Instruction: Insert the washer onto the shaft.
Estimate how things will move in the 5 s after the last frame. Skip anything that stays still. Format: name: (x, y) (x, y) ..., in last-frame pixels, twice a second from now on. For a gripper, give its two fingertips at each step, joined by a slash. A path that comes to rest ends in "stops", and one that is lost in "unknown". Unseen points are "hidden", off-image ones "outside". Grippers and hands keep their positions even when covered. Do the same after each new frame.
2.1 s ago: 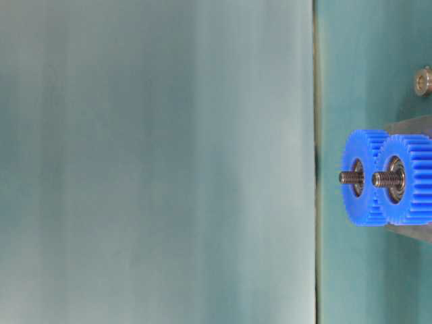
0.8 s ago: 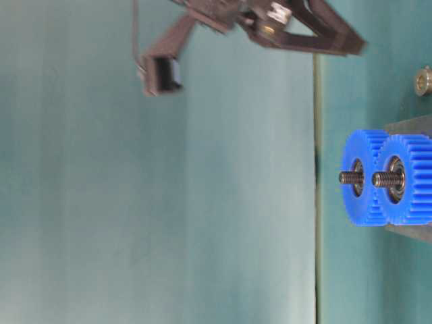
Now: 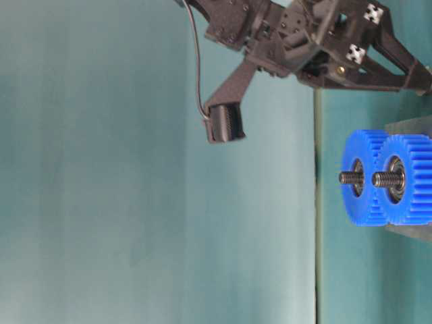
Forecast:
silver metal washer: (424, 82) hidden (429, 77) (407, 85) (370, 134) (340, 176) (343, 177) (344, 175) (347, 176) (353, 177) (356, 178)
robot's right gripper: (426, 90)/(391, 92) outside/(411, 92) outside/(420, 83) (367, 109)/(355, 109) (324, 184)/(315, 180) (338, 194)/(326, 190) (343, 192)/(330, 188) (343, 191)/(331, 188) (347, 195)/(323, 188) (311, 163)/(288, 158) (365, 50)/(333, 66)

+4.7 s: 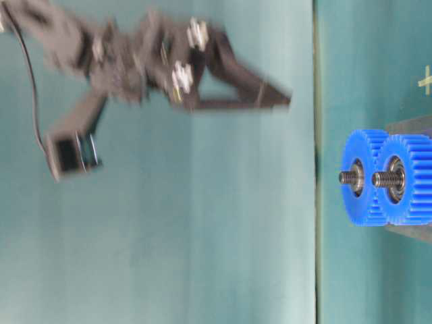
silver metal washer: hidden hidden hidden hidden hidden hidden hidden (352, 140) (357, 150) (367, 167) (376, 178)
robot's right gripper: (287, 104)/(269, 108) outside/(404, 70) outside outside outside outside outside (387, 115)/(371, 113) (346, 179)/(331, 174) (376, 188)/(358, 183) (378, 189)/(359, 184)

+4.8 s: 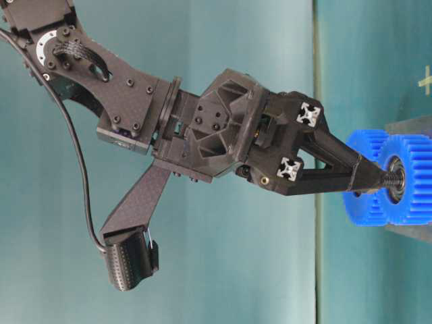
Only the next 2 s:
silver metal washer: (374, 178) (379, 179) (383, 180) (389, 180) (394, 180)
robot's right gripper: (378, 189)/(360, 184) (378, 192)/(359, 187) (388, 186)/(368, 182) (388, 186)/(367, 181) (382, 206)/(341, 194)

